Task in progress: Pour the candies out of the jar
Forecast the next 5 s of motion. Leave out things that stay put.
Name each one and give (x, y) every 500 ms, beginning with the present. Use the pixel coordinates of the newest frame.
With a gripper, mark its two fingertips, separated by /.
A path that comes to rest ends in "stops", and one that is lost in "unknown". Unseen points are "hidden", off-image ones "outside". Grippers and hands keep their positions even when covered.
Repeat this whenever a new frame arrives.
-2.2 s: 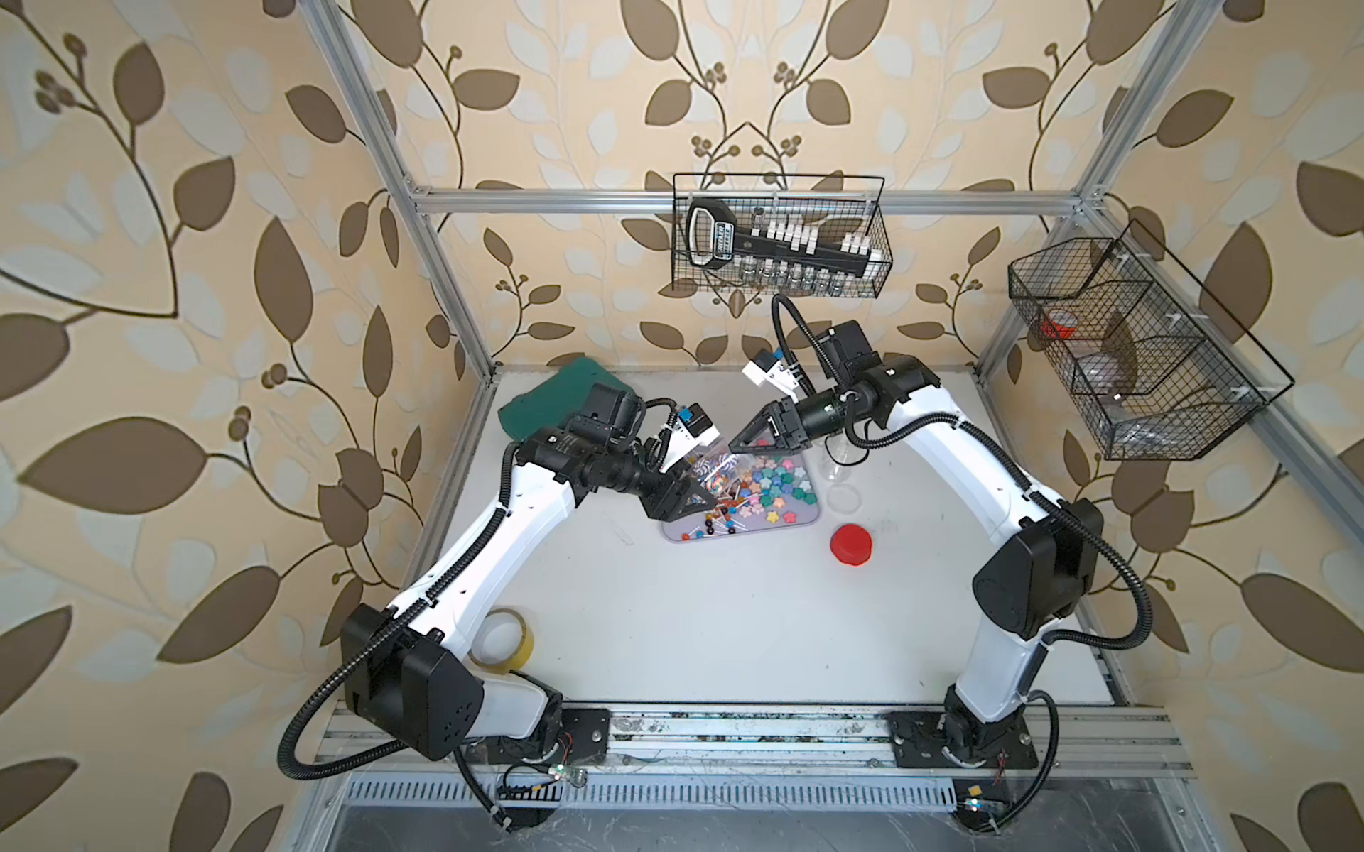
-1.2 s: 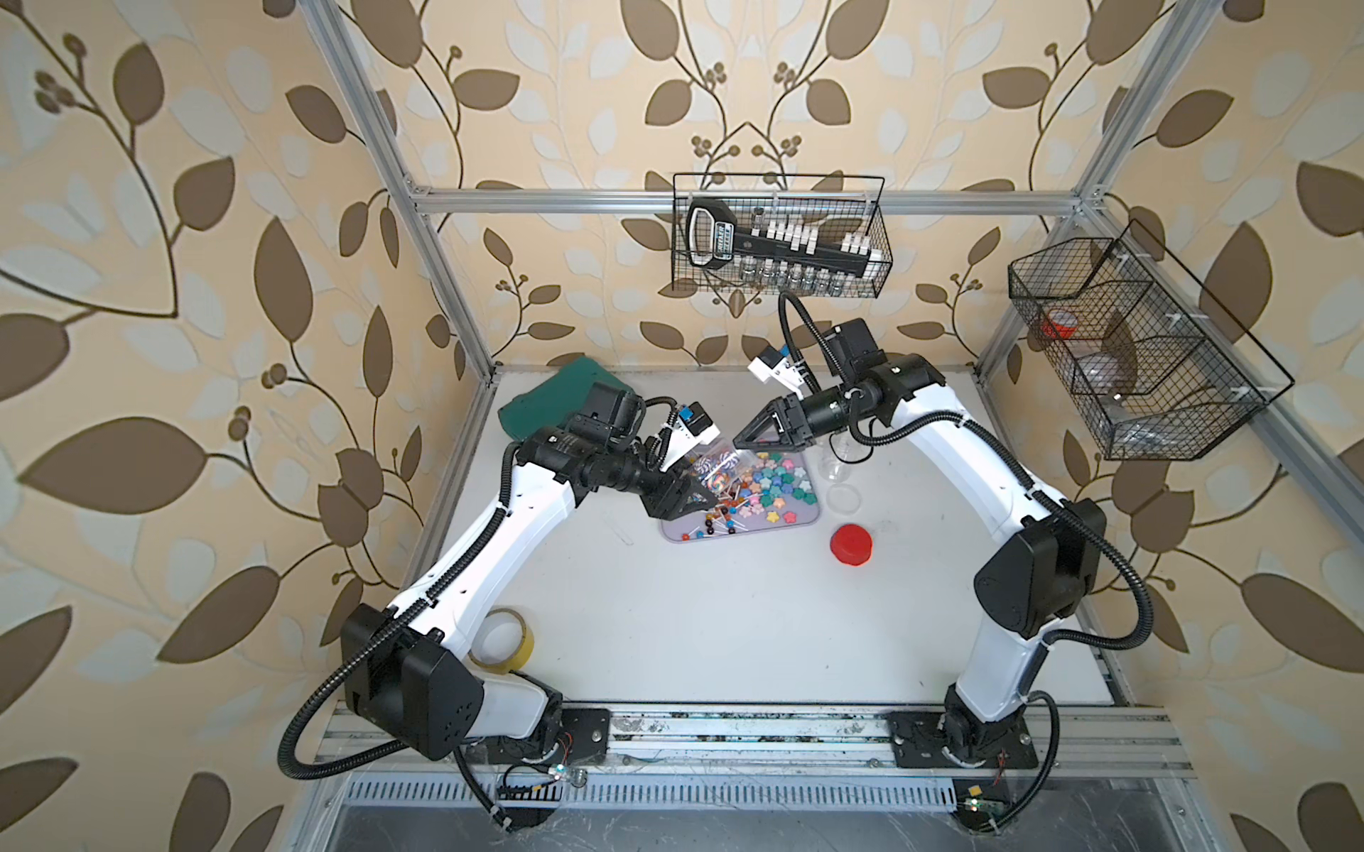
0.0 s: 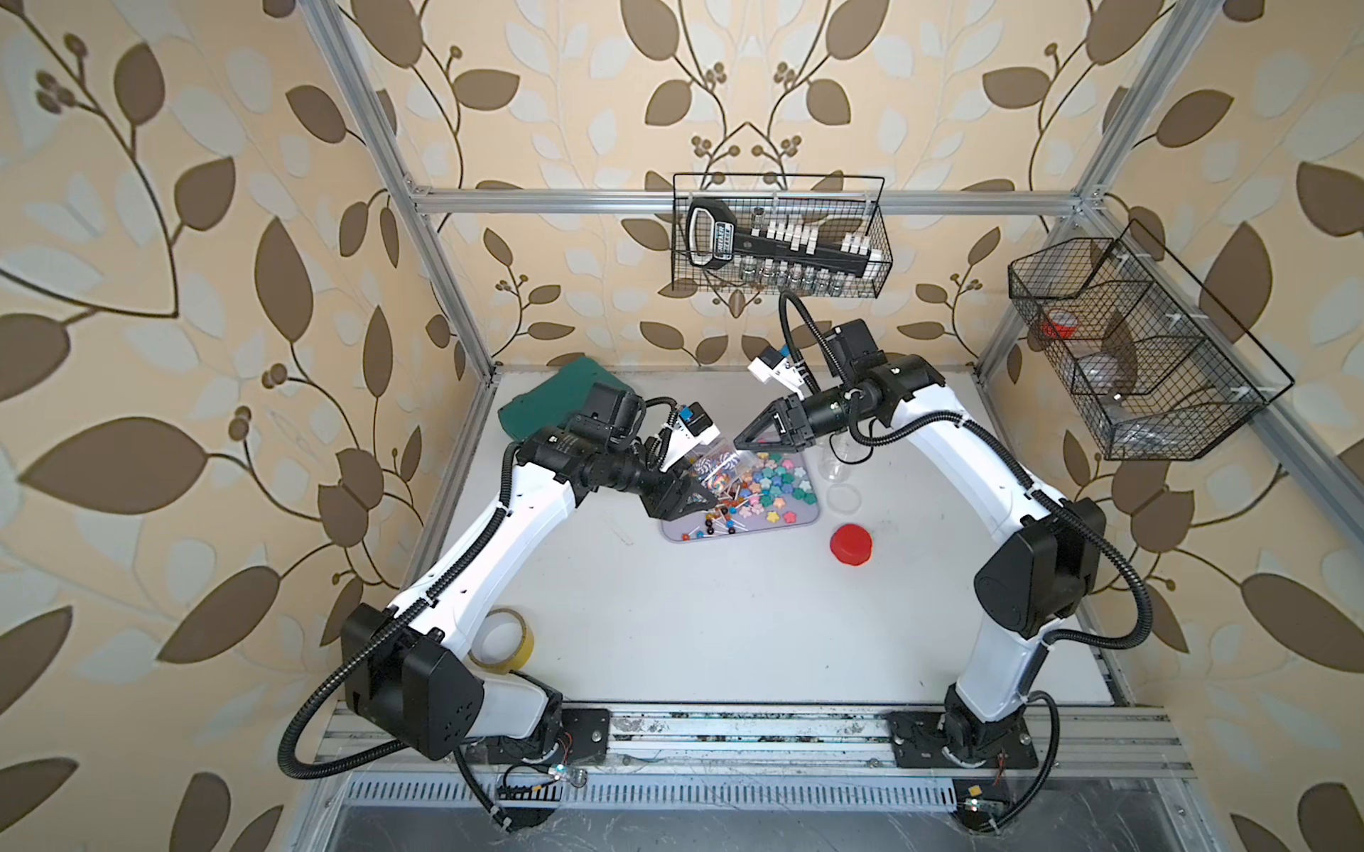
robot's left gripper: (701, 479)/(715, 502) (706, 485)/(719, 506) (714, 489)/(726, 508) (723, 496)/(733, 515) (728, 494)/(736, 514) (717, 480)/(729, 502) (699, 474)/(714, 499) stops
robot's right gripper: (737, 443)/(742, 446) (741, 448)/(745, 450) (747, 453)/(747, 450) (762, 468)/(756, 455) (766, 470)/(758, 450) (790, 406)/(797, 404) (754, 426)/(766, 436) (732, 442)/(747, 449) (733, 447)/(745, 452) stops

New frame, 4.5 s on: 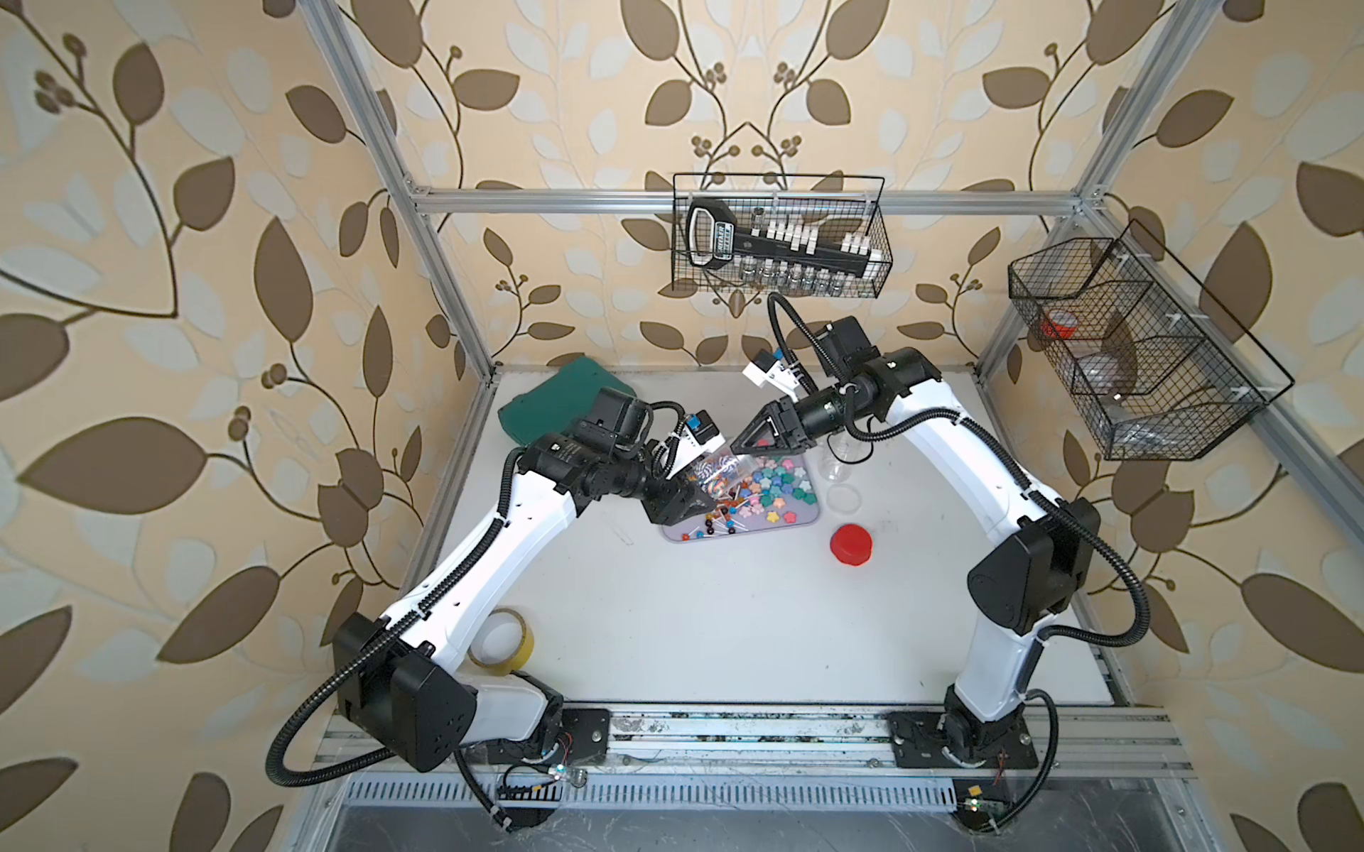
clear jar lid: (733, 454) (742, 454) (748, 454) (759, 449) (800, 448) (840, 446) (862, 452) (870, 462) (879, 473) stops
robot's right gripper: (734, 448)/(743, 451) (742, 449)/(746, 448) (751, 452)/(749, 447) (764, 452)/(759, 441) (784, 438)/(779, 428) (830, 420)/(846, 419) (868, 477)/(896, 481) (869, 499)/(897, 505) (867, 493)/(906, 502) (887, 443)/(935, 461) (911, 417)/(956, 435)

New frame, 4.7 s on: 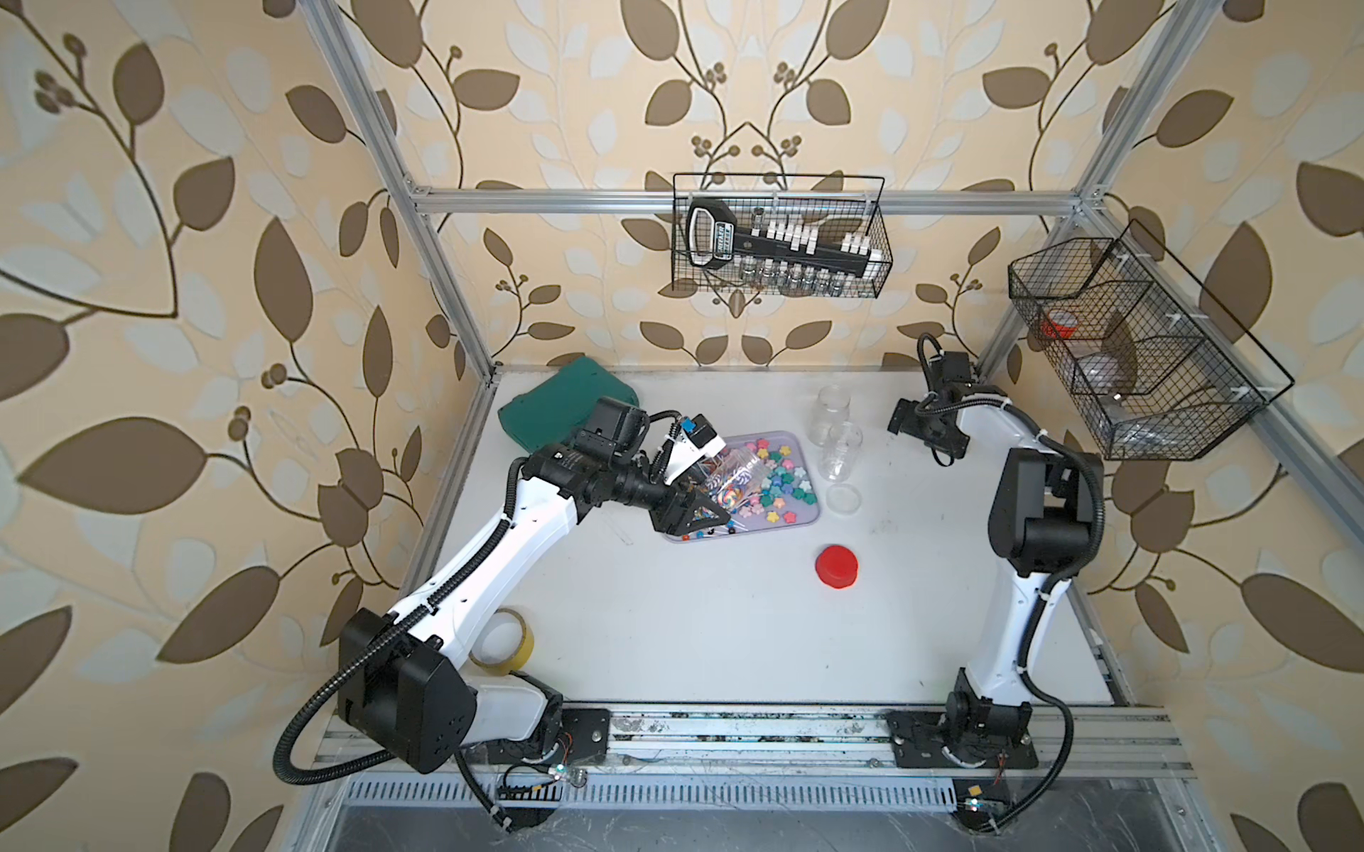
clear plastic candy jar: (729, 481) (729, 481) (729, 481) (729, 481) (729, 481) (729, 481) (728, 479) (722, 469) (713, 459) (701, 474) (698, 488)
robot's left gripper: (715, 495)/(726, 517) (715, 495)/(726, 517) (714, 495)/(726, 517) (714, 495)/(726, 517) (714, 496)/(726, 517) (714, 496)/(726, 517) (712, 494)/(725, 516) (699, 484)/(718, 499) (686, 479)/(709, 491) (687, 490)/(710, 506) (681, 490)/(707, 505)
robot's right gripper: (897, 428)/(944, 447) (913, 417)/(957, 435) (918, 418)/(962, 436) (920, 419)/(964, 438) (915, 424)/(957, 444) (875, 446)/(918, 465) (862, 452)/(904, 473) (878, 433)/(923, 454) (851, 474)/(893, 492) (845, 469)/(883, 486) (839, 469)/(875, 484)

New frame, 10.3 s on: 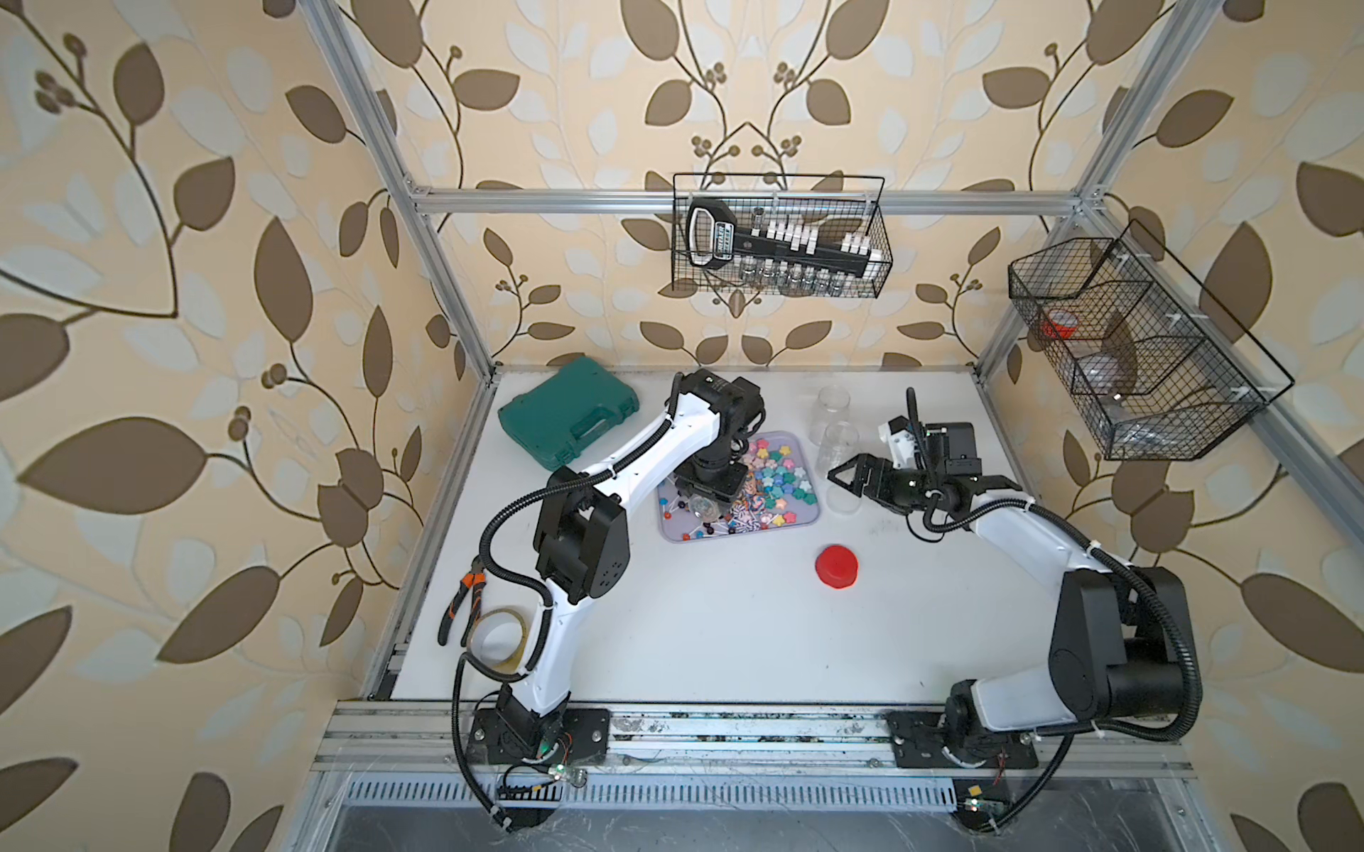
clear plastic candy jar: (703, 501) (700, 502) (730, 489) (736, 484) (732, 488) (738, 490) (739, 490) (738, 494) (742, 501) (748, 501) (760, 520)
robot's left gripper: (695, 500)/(723, 512) (693, 507)/(720, 519) (712, 509)/(733, 527) (717, 506)/(729, 521) (721, 507)/(729, 526) (722, 509)/(729, 527) (723, 513)/(731, 529) (723, 514)/(731, 529) (721, 517)/(729, 532) (718, 495)/(735, 522) (687, 463)/(722, 493)
robot's right gripper: (830, 475)/(862, 491) (828, 476)/(860, 490) (803, 481)/(822, 478) (774, 459)/(783, 446) (750, 474)/(756, 464) (758, 479)/(765, 468) (762, 478)/(769, 466) (759, 488)/(762, 484) (759, 485)/(760, 485) (758, 497)/(759, 496) (772, 509)/(774, 509)

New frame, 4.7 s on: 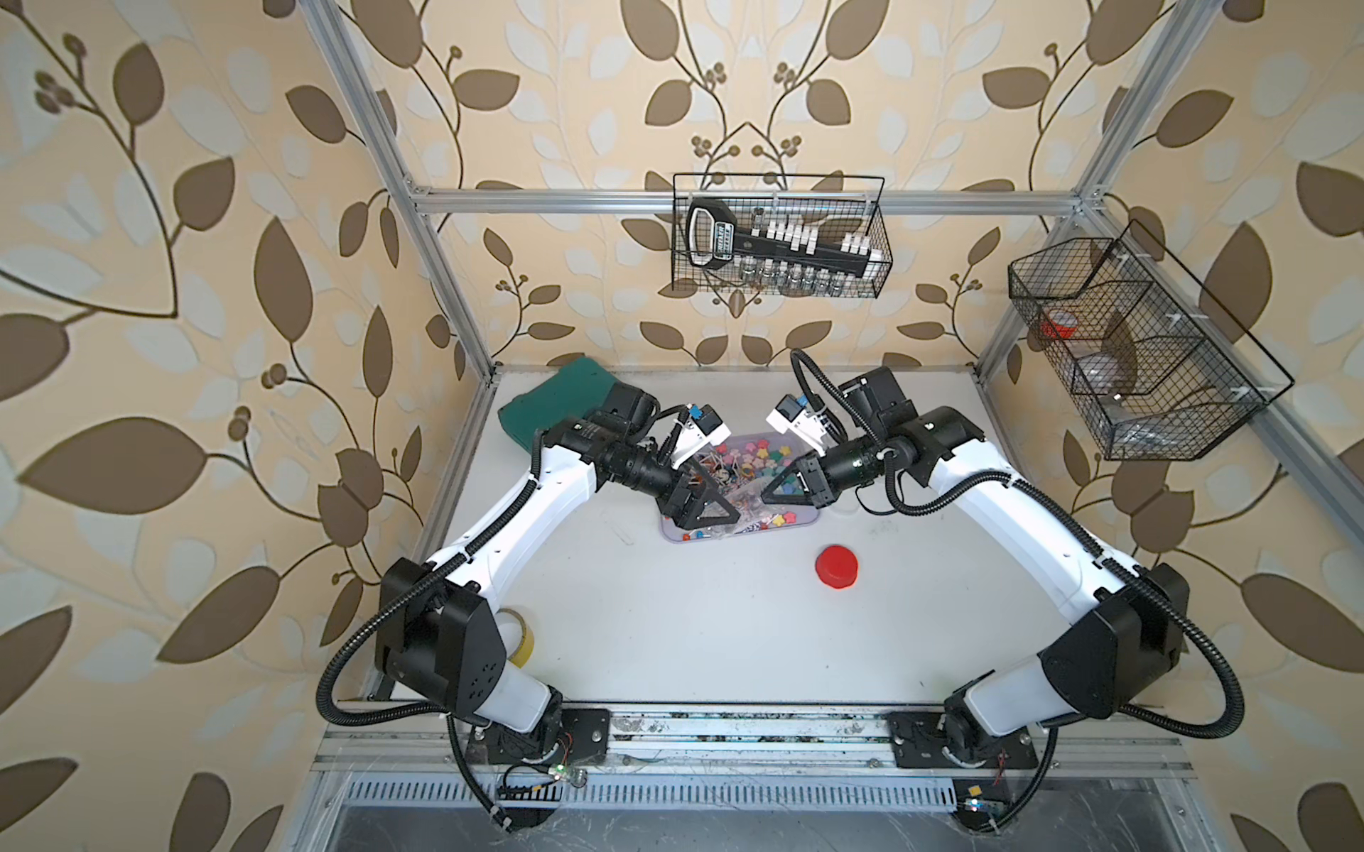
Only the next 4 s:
clear plastic candy jar: (750, 501) (767, 532) (782, 560) stops
robot's left gripper: (717, 489)/(736, 517) (646, 449)/(695, 473) (601, 456)/(658, 464) (590, 461)/(648, 468) (585, 453)/(643, 466) (568, 456)/(624, 466) (549, 494)/(603, 495) (554, 499)/(605, 499) (557, 502)/(607, 502)
robot's right gripper: (763, 498)/(763, 497) (773, 531)/(775, 530) (780, 560)/(782, 559) (774, 568)/(782, 560) (762, 516)/(804, 489) (853, 435)/(907, 435) (870, 453)/(925, 451) (890, 471)/(944, 478) (891, 479)/(944, 482)

